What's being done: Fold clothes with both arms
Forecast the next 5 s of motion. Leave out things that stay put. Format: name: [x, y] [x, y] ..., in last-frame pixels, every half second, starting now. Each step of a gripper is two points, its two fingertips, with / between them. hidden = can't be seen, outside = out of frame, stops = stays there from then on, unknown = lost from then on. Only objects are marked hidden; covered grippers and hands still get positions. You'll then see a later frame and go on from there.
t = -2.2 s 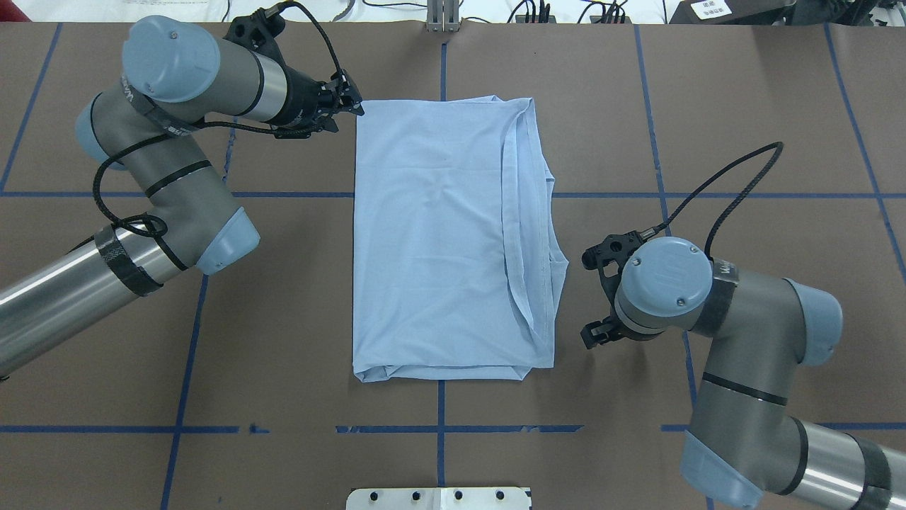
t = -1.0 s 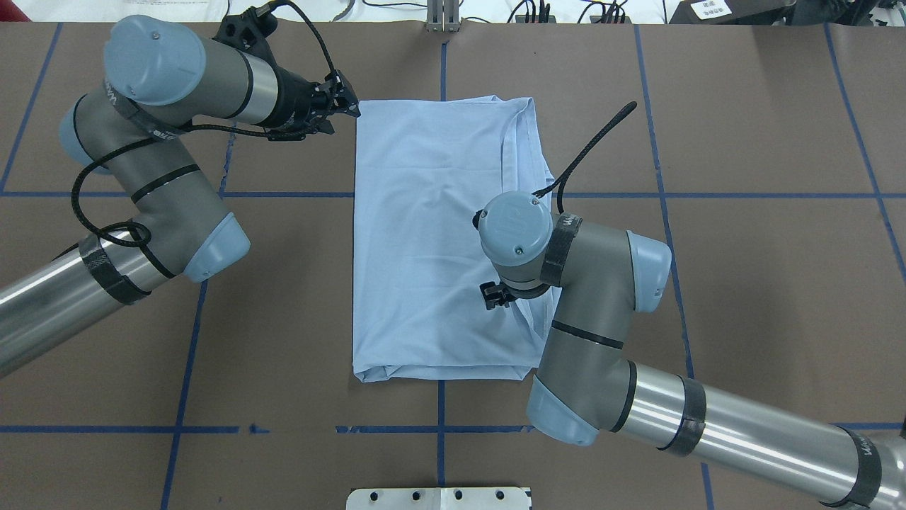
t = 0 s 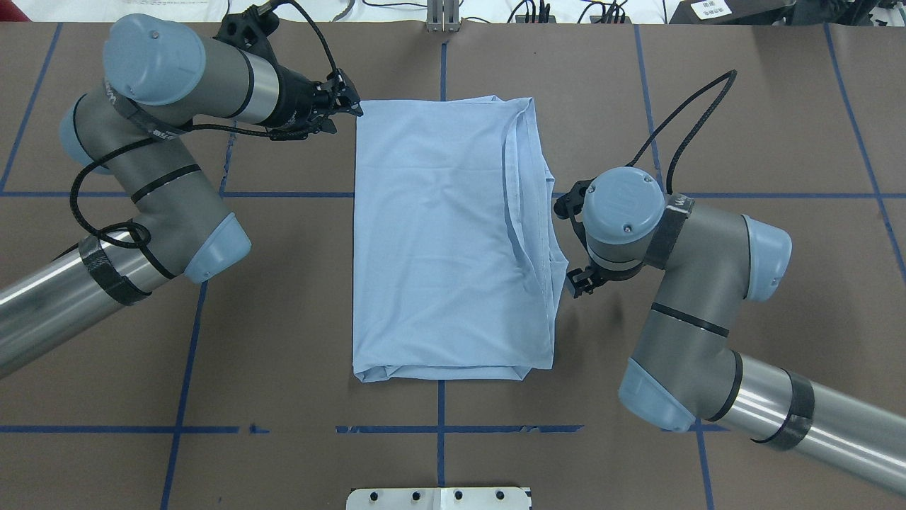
robot's right gripper: [590, 288]/[638, 263] [522, 263]/[569, 241] [523, 222]/[568, 200] [549, 197]/[595, 175] [506, 242]/[561, 244] [490, 305]/[537, 332] [493, 316]/[531, 350] [504, 322]/[541, 358] [509, 334]/[542, 365] [528, 340]/[537, 349] [537, 346]/[539, 348]

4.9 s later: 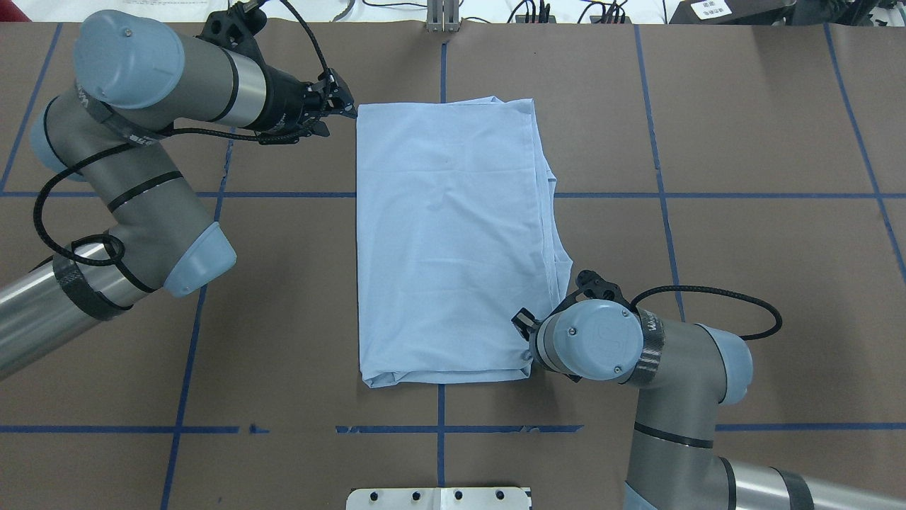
light blue shirt: [454, 244] [456, 251] [457, 258] [457, 258] [457, 258] [459, 264] [461, 270] [467, 286] [465, 248] [466, 234] [464, 229]
robot's left gripper: [327, 129]/[353, 112] [334, 160]/[362, 141] [335, 295]/[363, 275] [341, 360]/[369, 341] [348, 390]/[375, 373] [356, 389]/[362, 385] [363, 391]/[364, 391] [378, 400]/[379, 399] [364, 302]/[365, 301] [361, 213]/[362, 213] [358, 170]/[359, 169]
robot's right gripper: [537, 346]/[539, 348] [534, 353]/[536, 355] [530, 361]/[532, 364] [530, 362]/[532, 364] [530, 362]/[533, 364] [529, 362]/[532, 364] [532, 363]/[535, 365] [552, 371]/[554, 373] [545, 284]/[547, 287] [542, 224]/[544, 226] [527, 181]/[528, 183]

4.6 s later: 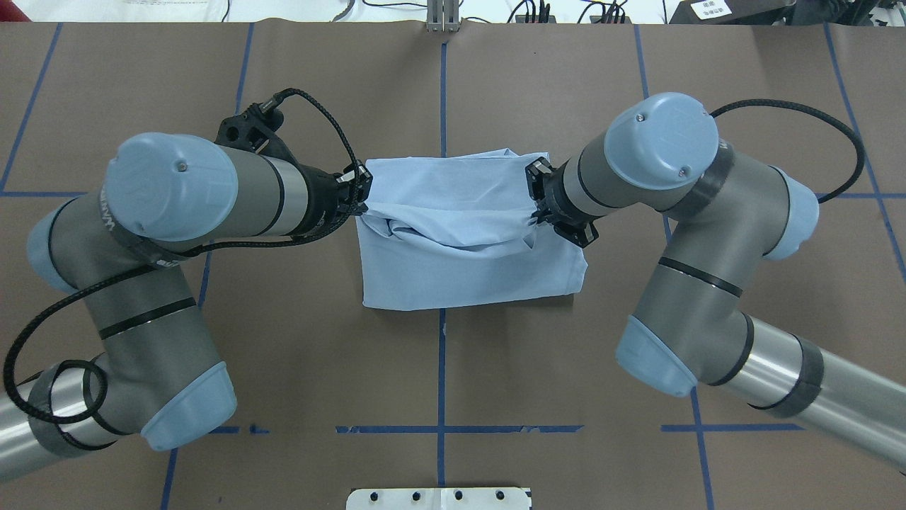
robot's left gripper: [361, 206]/[361, 205] [355, 160]/[357, 159] [321, 116]/[348, 100] [314, 121]/[345, 102] [312, 125]/[344, 106] [312, 126]/[344, 107] [316, 129]/[347, 110] [362, 160]/[386, 145] [429, 187]/[429, 187] [455, 194]/[455, 194] [464, 208]/[464, 208]
robot's right gripper: [539, 216]/[541, 218] [520, 171]/[522, 173] [520, 107]/[547, 128] [493, 131]/[526, 154] [478, 191]/[480, 193] [493, 182]/[493, 182] [537, 112]/[537, 112] [555, 91]/[555, 91] [577, 95]/[577, 95] [585, 98]/[585, 98] [585, 98]/[585, 98]

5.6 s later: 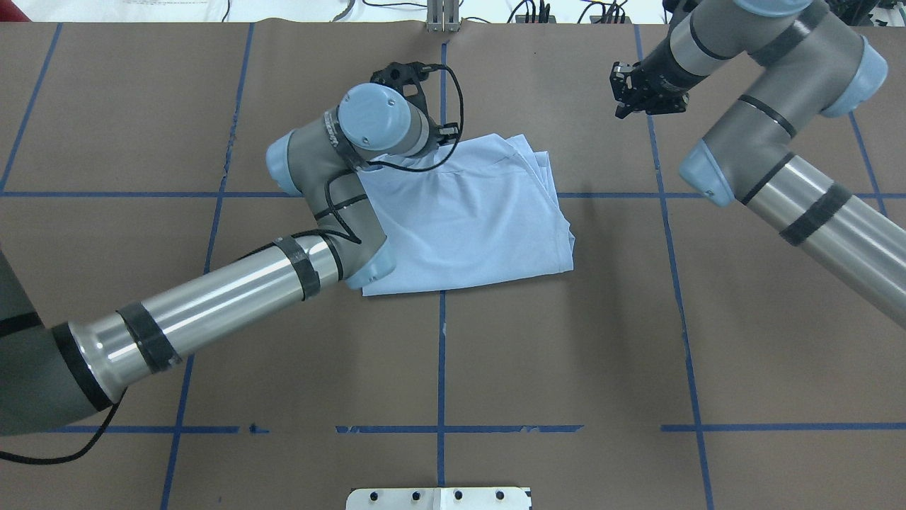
robot's left gripper: [434, 144]/[434, 144] [419, 84]/[419, 84] [391, 103]/[391, 103] [227, 108]/[227, 108] [1, 97]/[3, 98] outside outside outside outside outside outside
robot's right gripper: [619, 114]/[619, 114] [638, 127]/[638, 127] [674, 111]/[674, 111] [789, 100]/[789, 100] outside outside outside outside outside outside outside

